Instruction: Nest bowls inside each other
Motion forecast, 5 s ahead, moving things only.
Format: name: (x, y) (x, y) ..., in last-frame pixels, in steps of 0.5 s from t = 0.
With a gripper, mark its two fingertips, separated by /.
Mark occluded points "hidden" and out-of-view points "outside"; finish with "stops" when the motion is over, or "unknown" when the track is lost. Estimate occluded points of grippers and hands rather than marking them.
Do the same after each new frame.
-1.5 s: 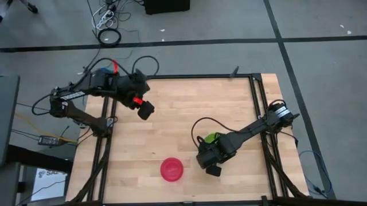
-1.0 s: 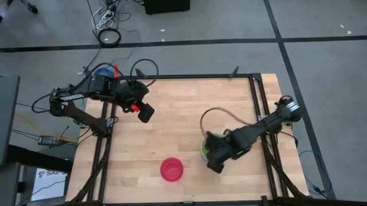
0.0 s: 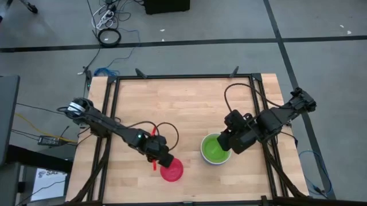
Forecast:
pink bowl: (171, 169) (177, 163) (183, 157) (191, 152) (203, 149) (215, 146) stops
robot's left gripper: (161, 159)/(167, 162) (163, 164)/(168, 167) (169, 164)/(169, 164) (188, 133)/(188, 133) (200, 134)/(200, 134) (209, 140)/(210, 141) (207, 141)/(211, 144) (209, 138)/(213, 141) (214, 129)/(217, 132) (184, 75)/(185, 81) (152, 74)/(155, 78)
robot's right gripper: (222, 134)/(227, 129) (222, 134)/(227, 130) (222, 134)/(227, 129) (223, 129)/(228, 124) (225, 130)/(230, 126) (225, 130)/(230, 126) (225, 131)/(230, 126) (225, 131)/(230, 126) (223, 130)/(228, 125) (230, 101)/(235, 94) (254, 93)/(255, 88)

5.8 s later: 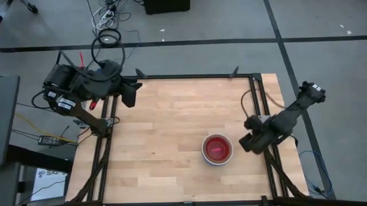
pink bowl: (217, 149) (211, 146) (192, 138) (192, 138) (190, 138) (181, 128) (178, 121) (176, 116) stops
green bowl: (217, 149) (211, 147) (192, 139) (192, 139) (190, 138) (181, 129) (178, 121) (177, 117) stops
blue bowl with white rim: (217, 150) (211, 148) (192, 140) (192, 140) (190, 139) (181, 129) (178, 122) (177, 117) stops
robot's left gripper: (138, 81)/(142, 84) (138, 81)/(142, 84) (138, 80)/(142, 84) (138, 81)/(142, 85) (139, 81)/(143, 84) (139, 81)/(143, 84) (139, 81)/(143, 85) (139, 76)/(143, 78) (118, 34)/(121, 39) (83, 35)/(84, 39) (100, 57)/(102, 61)
robot's right gripper: (248, 139)/(253, 135) (227, 155)/(231, 153) (209, 134)/(212, 132) (213, 154)/(216, 151) (196, 166)/(200, 164) (186, 146)/(189, 146) (181, 133)/(184, 132) (203, 131)/(199, 127) (275, 86)/(268, 78) (290, 63)/(286, 56) (295, 71)/(290, 63)

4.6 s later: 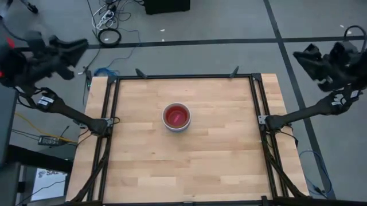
robot's left gripper: (88, 39)/(90, 43) (99, 60)/(100, 64) (107, 71)/(109, 74) (125, 79)/(128, 82) (120, 70)/(124, 71) (120, 71)/(125, 72) (121, 76)/(124, 78) (129, 85)/(131, 87) (131, 90)/(133, 92) (138, 102)/(140, 106) (139, 106)/(141, 111)
robot's right gripper: (296, 60)/(291, 54) (294, 71)/(289, 64) (281, 72)/(277, 65) (254, 78)/(253, 72) (253, 77)/(251, 71) (244, 81)/(243, 75) (246, 87)/(245, 82) (243, 91)/(242, 86) (239, 97)/(237, 91) (239, 102)/(236, 97) (234, 122)/(231, 116)

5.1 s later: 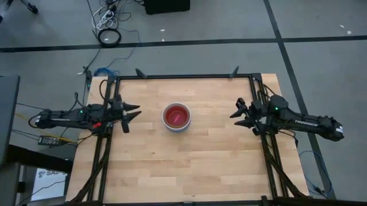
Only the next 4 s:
robot's left gripper: (140, 107)/(141, 112) (143, 111)/(144, 115) (147, 117)/(147, 122) stops

